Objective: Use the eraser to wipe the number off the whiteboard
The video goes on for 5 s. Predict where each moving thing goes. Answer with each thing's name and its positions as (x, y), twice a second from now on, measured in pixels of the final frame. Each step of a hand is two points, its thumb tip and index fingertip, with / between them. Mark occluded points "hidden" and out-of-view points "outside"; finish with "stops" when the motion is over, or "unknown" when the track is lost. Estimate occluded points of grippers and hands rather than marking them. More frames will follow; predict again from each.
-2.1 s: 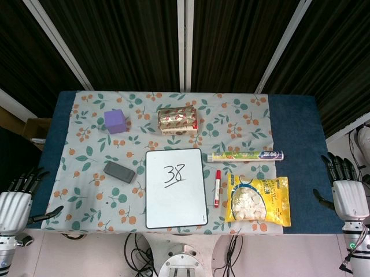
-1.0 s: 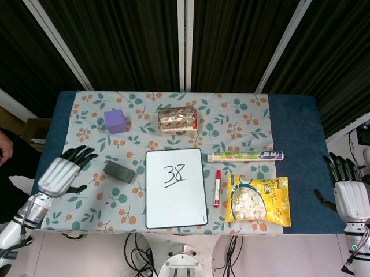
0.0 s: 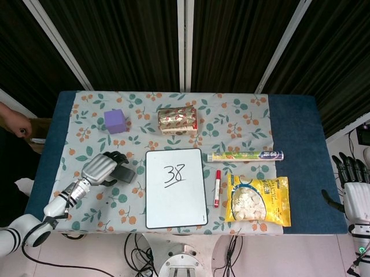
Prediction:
dark grey whiteboard eraser: (119, 172) (119, 173) (119, 172) (123, 171) (137, 171) (161, 178) (170, 189) (168, 187) (170, 182) (173, 175) (176, 167)
left robot hand: (117, 181)/(128, 162) (119, 179)/(127, 166) (119, 179)/(127, 166) (122, 178)/(131, 165) (136, 178)/(145, 165) (158, 185)/(169, 171) (168, 196)/(180, 183) (167, 194)/(179, 181) (168, 189)/(180, 175) (171, 182)/(183, 168) (174, 174)/(185, 161)
human hand: (21, 137)/(27, 136) (26, 137)/(31, 139) stops

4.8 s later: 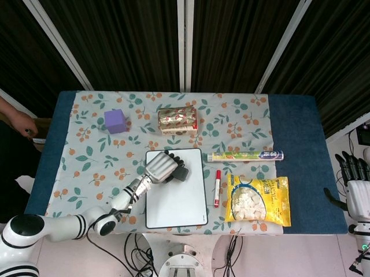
dark grey whiteboard eraser: (175, 170) (177, 163) (177, 161) (174, 170) (164, 186) (162, 193) (167, 184) (164, 166) (158, 156) (169, 177) (160, 190)
left robot hand: (173, 177)/(184, 164) (176, 170)/(186, 156) (176, 168)/(185, 153) (173, 177)/(182, 163) (163, 193)/(174, 179) (162, 200)/(173, 186) (166, 191)/(176, 177) (163, 173)/(172, 158) (158, 163)/(166, 148) (168, 184)/(178, 170) (159, 198)/(169, 183)
human hand: (28, 136)/(33, 137) (27, 139)/(33, 141) (28, 138)/(34, 140) (28, 139)/(34, 140) (25, 139)/(31, 137) (26, 136)/(32, 133) (28, 129)/(35, 125) (28, 124)/(35, 121) (27, 135)/(32, 136) (22, 138)/(29, 140) (24, 140)/(30, 140)

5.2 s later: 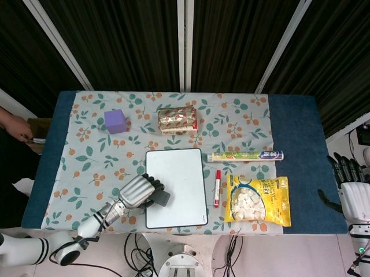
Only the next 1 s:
dark grey whiteboard eraser: (154, 194) (121, 160) (113, 168)
left robot hand: (153, 202)/(164, 187) (122, 170)/(128, 152) (114, 176)/(120, 160)

